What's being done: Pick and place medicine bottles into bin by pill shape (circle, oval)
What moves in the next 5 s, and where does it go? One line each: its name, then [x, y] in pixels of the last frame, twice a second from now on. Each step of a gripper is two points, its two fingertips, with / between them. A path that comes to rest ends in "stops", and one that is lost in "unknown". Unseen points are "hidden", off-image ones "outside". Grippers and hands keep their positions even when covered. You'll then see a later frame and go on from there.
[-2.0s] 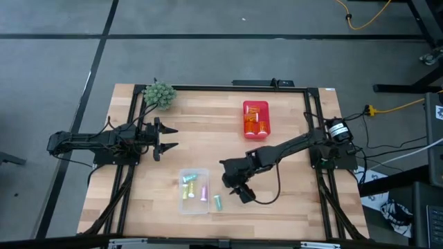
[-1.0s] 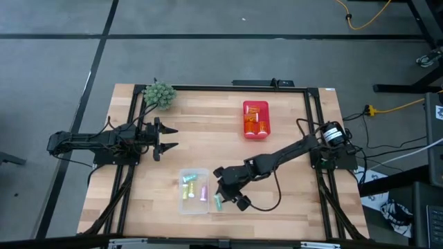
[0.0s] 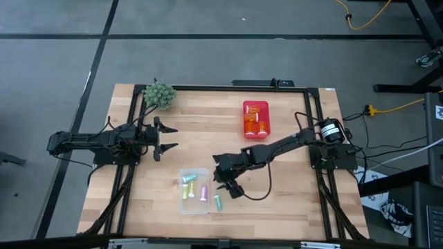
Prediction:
robot's right gripper: [218, 189]/[214, 181] [215, 187]/[216, 180] [218, 194]/[222, 187] [215, 198]/[219, 192] [215, 206]/[220, 199] [216, 205]/[221, 198] [223, 198]/[225, 194] [212, 181]/[215, 177] [193, 196]/[194, 190] stops

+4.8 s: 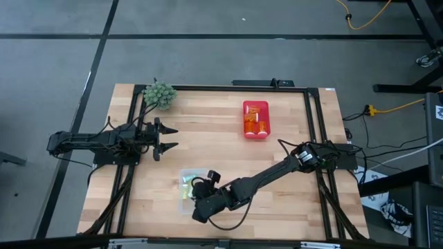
robot's right gripper: [192, 197]/[196, 188] [195, 210]/[197, 198] [201, 214]/[200, 201] [215, 191]/[216, 178] [224, 188]/[224, 174] [242, 184]/[242, 172] [260, 179]/[257, 168] [276, 176]/[271, 166] [276, 167]/[273, 156] [281, 167]/[277, 156] [281, 167]/[277, 157]

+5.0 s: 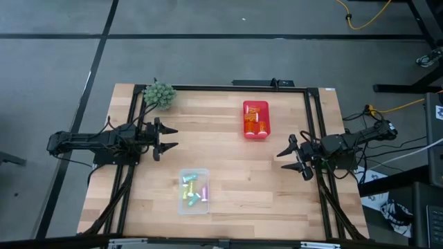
robot's right gripper: [281, 167]/[277, 157] [281, 167]/[277, 157] [281, 167]/[277, 157] [281, 167]/[277, 157] [281, 167]/[277, 157] [281, 167]/[277, 157] [281, 168]/[277, 158] [285, 168]/[280, 157] [282, 160]/[278, 149] [280, 154]/[277, 144] [279, 153]/[277, 143]

